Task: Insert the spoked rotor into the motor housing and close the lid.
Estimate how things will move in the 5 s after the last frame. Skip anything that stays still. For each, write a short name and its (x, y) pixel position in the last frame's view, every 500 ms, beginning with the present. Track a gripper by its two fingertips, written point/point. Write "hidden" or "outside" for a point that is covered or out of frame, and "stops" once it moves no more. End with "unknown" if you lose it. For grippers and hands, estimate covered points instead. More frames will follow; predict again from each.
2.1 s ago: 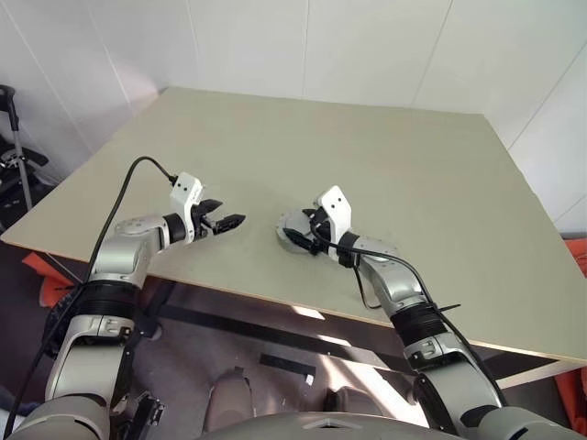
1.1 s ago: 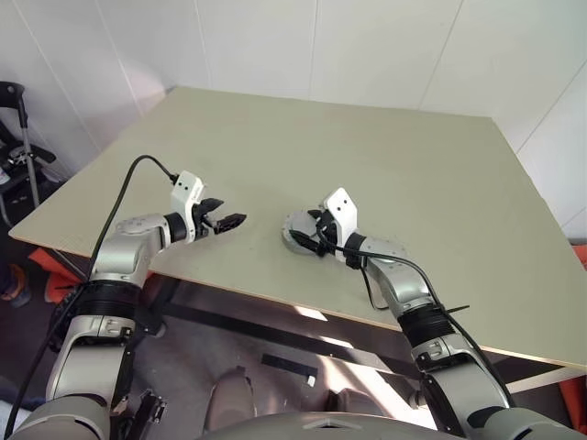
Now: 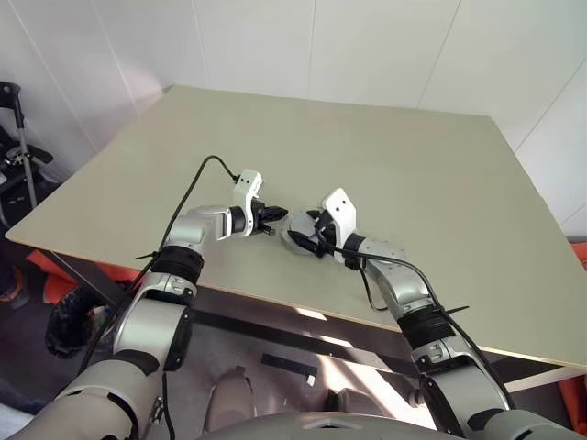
right gripper: (287, 230)/(306, 212) (288, 230)/(308, 211) (287, 229)/(311, 209) (289, 223)/(313, 205) (292, 211)/(318, 195) (292, 210)/(318, 194) (293, 210)/(319, 194) (294, 212)/(319, 197) (293, 224)/(317, 207) (290, 230)/(314, 212) (288, 236)/(312, 216)

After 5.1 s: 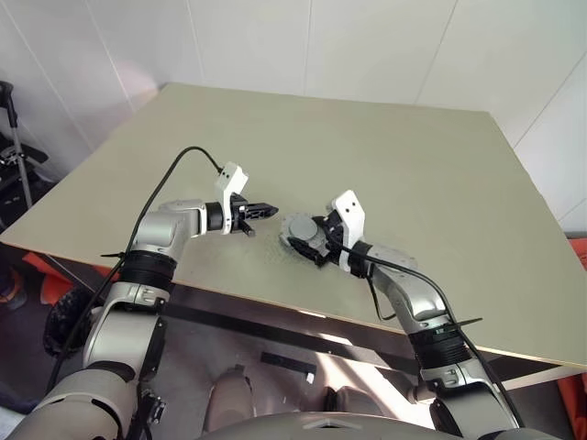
left gripper: (279, 209)/(273, 206) (279, 209)/(273, 206) (279, 208)/(273, 204) (279, 206)/(273, 203) (278, 209)/(272, 207) (286, 214)/(281, 211) (302, 219)/(296, 217) stops
right gripper: (287, 237)/(311, 217) (288, 236)/(310, 216) (289, 234)/(310, 215) (290, 232)/(309, 214) (290, 232)/(310, 214) (291, 233)/(310, 214) (291, 233)/(309, 214) (290, 233)/(311, 214) (292, 218)/(317, 200) (315, 204)/(338, 199) (317, 222)/(332, 223)

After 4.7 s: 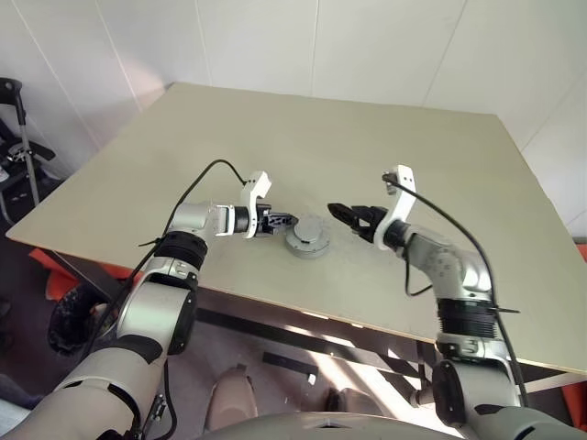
round grey motor housing: (307, 236) (310, 236) (300, 231) (297, 230) (298, 232) (296, 230) (295, 229) (292, 226) (295, 225) stops
left gripper: (298, 220)/(293, 220) (300, 220)/(295, 220) (298, 219)/(292, 220) (296, 218)/(290, 219) (287, 218)/(282, 220) (283, 218)/(279, 219) (282, 217)/(277, 218) stops
right gripper: (327, 204)/(349, 207) (310, 234)/(320, 233) (300, 223)/(315, 236) (297, 216)/(314, 234) (302, 214)/(317, 237) (298, 209)/(313, 234) (294, 206)/(308, 231) (285, 201)/(300, 230) (286, 209)/(301, 229) stops

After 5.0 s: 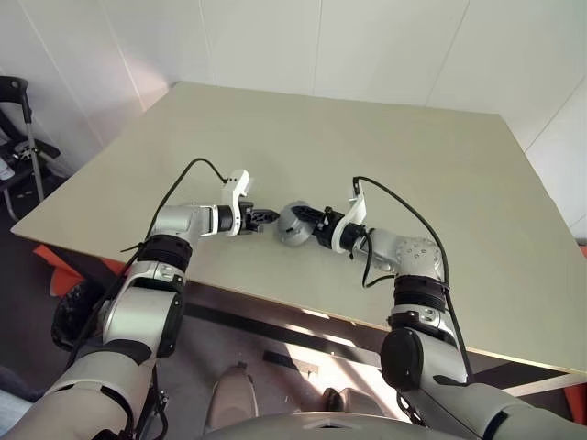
round grey motor housing: (297, 224) (306, 207) (300, 182) (298, 173) (296, 172) (294, 170) (293, 169) (293, 166) (293, 164) (283, 163) (260, 165)
left gripper: (281, 215)/(275, 215) (279, 194)/(274, 197) (262, 158)/(258, 165) (266, 152)/(263, 160) (273, 158)/(273, 179) (280, 151)/(280, 185) (286, 147)/(284, 182) (288, 149)/(284, 180) (289, 151)/(285, 177) (280, 154)/(276, 176) (260, 159)/(256, 177)
right gripper: (291, 208)/(304, 228) (308, 192)/(312, 213) (304, 164)/(306, 189) (301, 155)/(304, 181) (300, 154)/(303, 180) (298, 151)/(302, 178) (297, 149)/(301, 177) (298, 147)/(301, 176) (298, 145)/(302, 174) (306, 139)/(312, 174) (325, 139)/(332, 166)

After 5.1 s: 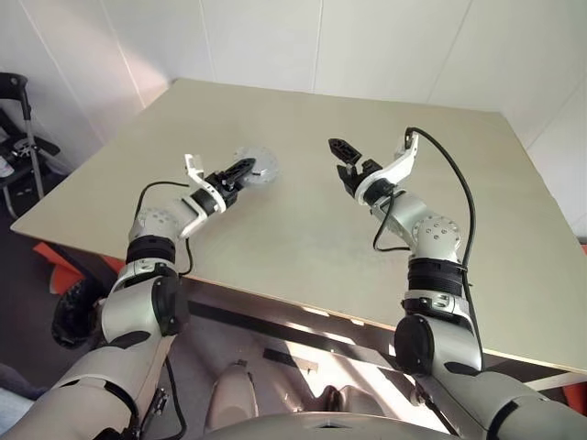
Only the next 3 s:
round grey motor housing: (255, 166) (222, 186) (216, 193) (214, 195) (215, 196) stops
left gripper: (256, 159)/(252, 177) (224, 178)/(220, 192) (218, 184)/(216, 199) (223, 182)/(216, 203) (245, 194)/(233, 200) (267, 205)/(250, 196) (286, 214)/(265, 193)
right gripper: (328, 139)/(337, 165) (330, 143)/(338, 168) (331, 145)/(339, 170) (329, 149)/(338, 174) (328, 170)/(343, 183) (327, 190)/(348, 193) (327, 205)/(353, 198)

